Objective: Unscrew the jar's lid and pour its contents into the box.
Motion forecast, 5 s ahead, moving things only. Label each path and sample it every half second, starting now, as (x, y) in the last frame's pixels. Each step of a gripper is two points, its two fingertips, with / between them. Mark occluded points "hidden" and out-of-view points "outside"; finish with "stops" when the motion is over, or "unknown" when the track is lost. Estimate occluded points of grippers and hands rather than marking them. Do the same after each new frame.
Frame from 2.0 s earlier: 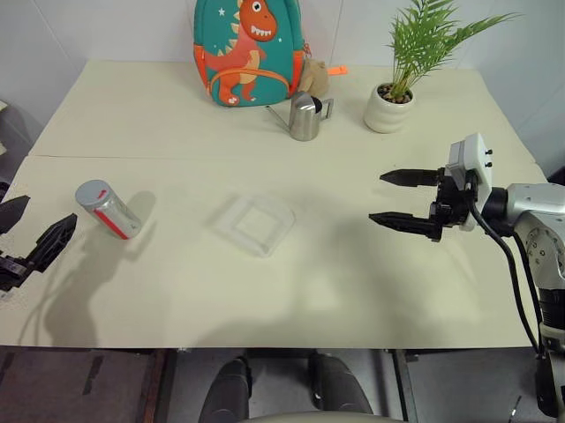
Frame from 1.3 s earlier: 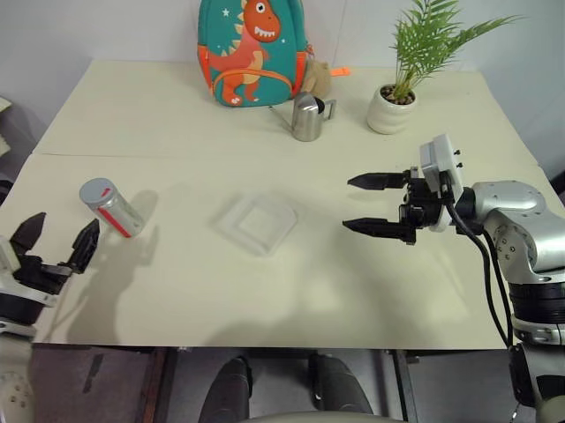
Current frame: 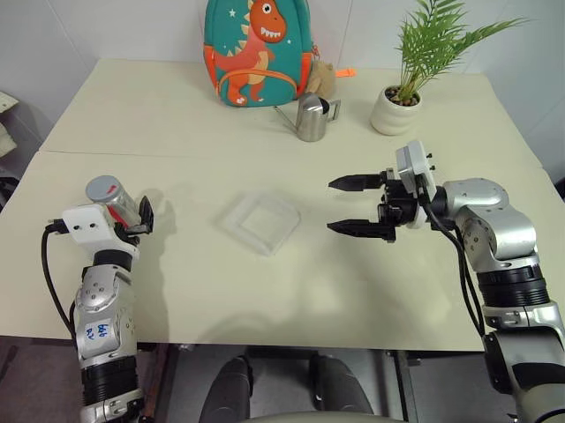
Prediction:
silver jar with red stripe: (118, 208) (125, 203) (176, 194) (239, 183) (260, 194) (263, 195) (263, 193) (264, 197) (268, 227) (266, 228) (260, 225)
grey lid with red arrow: (103, 189) (115, 184) (168, 173) (234, 159) (258, 170) (262, 171) (262, 169) (262, 173) (267, 205) (264, 207) (260, 204)
left gripper: (97, 201)/(145, 195) (109, 197)/(139, 193) (167, 185)/(190, 191) (237, 170)/(252, 188) (261, 181)/(269, 204) (262, 181)/(269, 204) (262, 179)/(270, 203) (265, 184)/(273, 207) (274, 209)/(277, 241) (271, 210)/(275, 242) (267, 206)/(269, 239)
right gripper: (328, 184)/(327, 226) (329, 183)/(328, 225) (311, 160)/(296, 199) (287, 130)/(254, 167) (269, 138)/(235, 174) (261, 145)/(228, 182) (260, 144)/(230, 180) (254, 152)/(233, 182) (246, 184)/(241, 224) (239, 186)/(236, 249) (229, 175)/(220, 241)

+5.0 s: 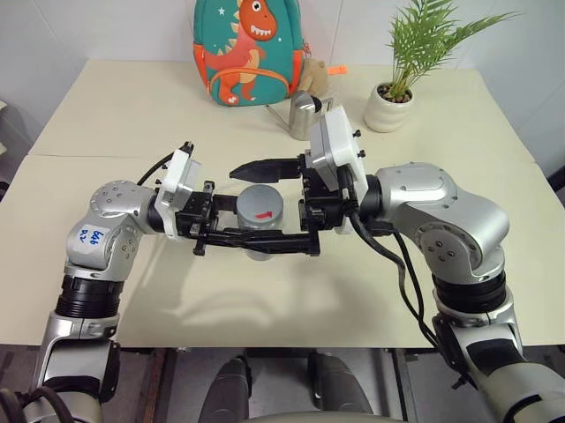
silver jar with red stripe: (260, 225) (261, 222) (262, 220) (261, 219) (256, 217) (258, 215) (263, 219) (264, 217) stops
grey lid with red arrow: (260, 204) (261, 202) (261, 199) (260, 197) (255, 196) (256, 192) (261, 196) (262, 193) stops
left gripper: (267, 206)/(269, 239) (267, 204)/(270, 236) (267, 202)/(271, 233) (267, 201)/(269, 231) (263, 199)/(266, 229) (265, 197)/(268, 226) (268, 202)/(272, 232) (269, 199)/(273, 230) stops
right gripper: (229, 175)/(220, 241) (237, 170)/(227, 232) (244, 165)/(234, 223) (257, 164)/(245, 218) (290, 158)/(275, 208) (297, 160)/(283, 213) (243, 159)/(230, 213) (239, 158)/(222, 208) (266, 159)/(249, 209) (285, 156)/(267, 205) (271, 149)/(253, 198)

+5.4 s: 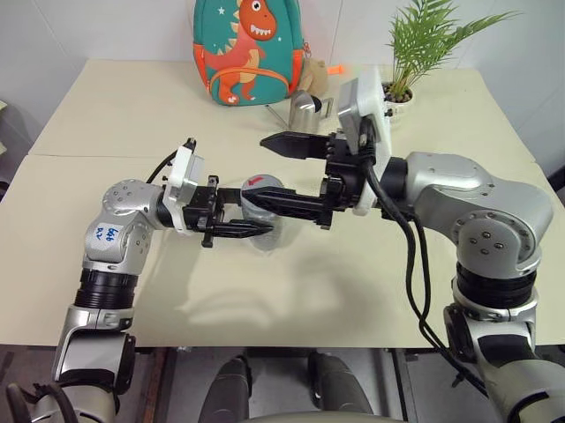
right gripper: (260, 143)/(241, 193) (245, 158)/(226, 205) (252, 159)/(232, 204) (267, 161)/(249, 208) (273, 162)/(254, 209) (279, 163)/(260, 210) (284, 166)/(267, 215) (276, 161)/(259, 212) (267, 157)/(251, 208) (264, 162)/(250, 209) (262, 166)/(249, 211)

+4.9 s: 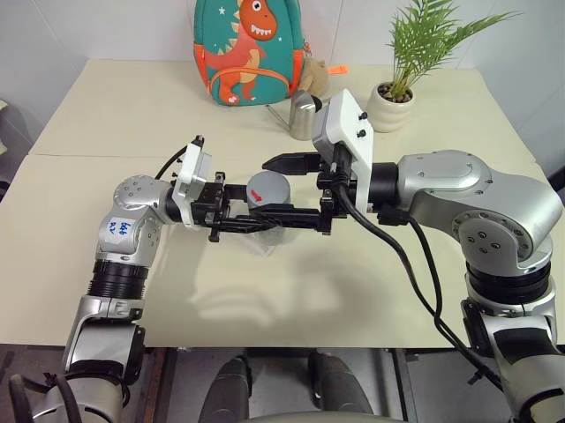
silver jar with red stripe: (269, 211) (268, 209) (268, 209) (268, 209) (268, 208) (268, 204) (267, 201) (266, 199) (263, 198) (262, 197) (273, 229)
grey lid with red arrow: (268, 189) (268, 188) (268, 187) (268, 187) (268, 185) (267, 181) (266, 177) (264, 175) (260, 174) (259, 173) (315, 49)
left gripper: (275, 194)/(280, 223) (275, 192)/(279, 221) (275, 192)/(279, 221) (275, 191)/(278, 221) (275, 190)/(278, 220) (274, 187)/(278, 216) (272, 185)/(277, 213) (271, 182)/(276, 211) (268, 182)/(274, 210) (267, 181)/(273, 209) (281, 214)/(282, 241)
right gripper: (261, 166)/(249, 211) (265, 165)/(252, 210) (265, 166)/(253, 208) (264, 167)/(254, 206) (262, 166)/(254, 204) (261, 162)/(254, 200) (259, 158)/(252, 196) (257, 155)/(250, 193) (253, 153)/(246, 191) (252, 152)/(245, 189) (313, 27)/(293, 67)

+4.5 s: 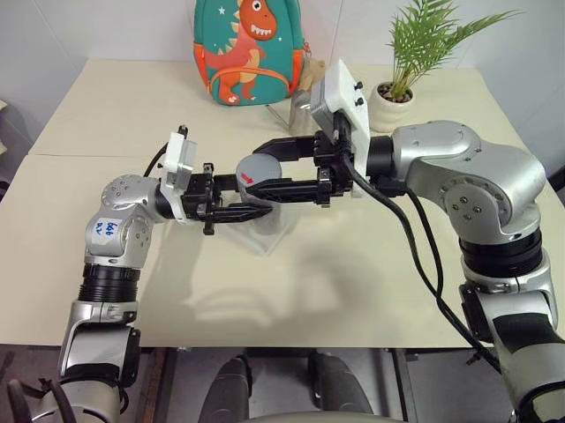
silver jar with red stripe: (262, 197) (273, 229) (240, 163) (224, 141) (214, 132) (227, 148) (250, 167) (262, 171) (267, 169) (276, 163) (246, 138)
grey lid with red arrow: (259, 173) (315, 49) (377, 182) (374, 213) (372, 233) stops
left gripper: (267, 181)/(273, 209) (281, 214)/(282, 241) (245, 149)/(253, 176) (226, 126)/(237, 153) (218, 117)/(229, 144) (233, 145)/(241, 154) (255, 178)/(264, 165) (270, 179)/(276, 179) (274, 177)/(280, 180) (282, 170)/(288, 175) (249, 144)/(255, 134)
right gripper: (252, 152)/(245, 189) (313, 27)/(293, 67) (375, 173)/(360, 188) (375, 206)/(357, 221) (377, 218)/(357, 240) (381, 210)/(363, 244) (379, 213)/(365, 250) (375, 206)/(359, 244) (368, 200)/(353, 237) (364, 196)/(350, 234) (362, 195)/(350, 233)

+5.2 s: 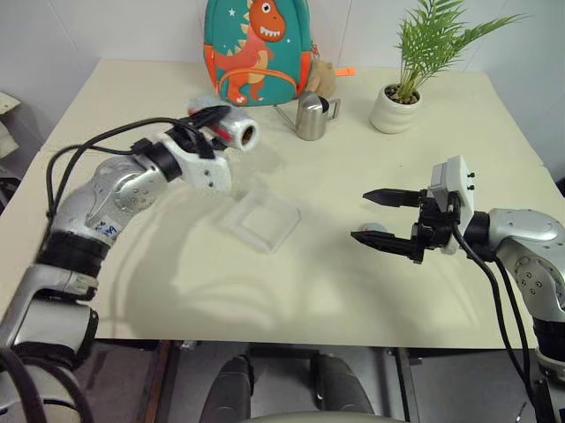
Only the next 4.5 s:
silver jar with red stripe: (224, 123) (143, 128) (189, 104) (269, 159) (277, 154) (280, 151) (282, 148) (271, 157) (241, 138) (167, 124)
left gripper: (224, 128)/(231, 108) (125, 121)/(158, 123) (187, 89)/(203, 115) (279, 165)/(287, 160) (284, 159)/(291, 163) (285, 154)/(291, 164) (285, 150)/(291, 166) (275, 160)/(282, 172) (251, 144)/(256, 134) (155, 115)/(184, 124)
right gripper: (362, 196)/(350, 234) (361, 189)/(350, 228) (361, 187)/(351, 226) (363, 192)/(350, 231) (362, 189)/(350, 228) (361, 184)/(349, 224) (359, 180)/(348, 220) stops

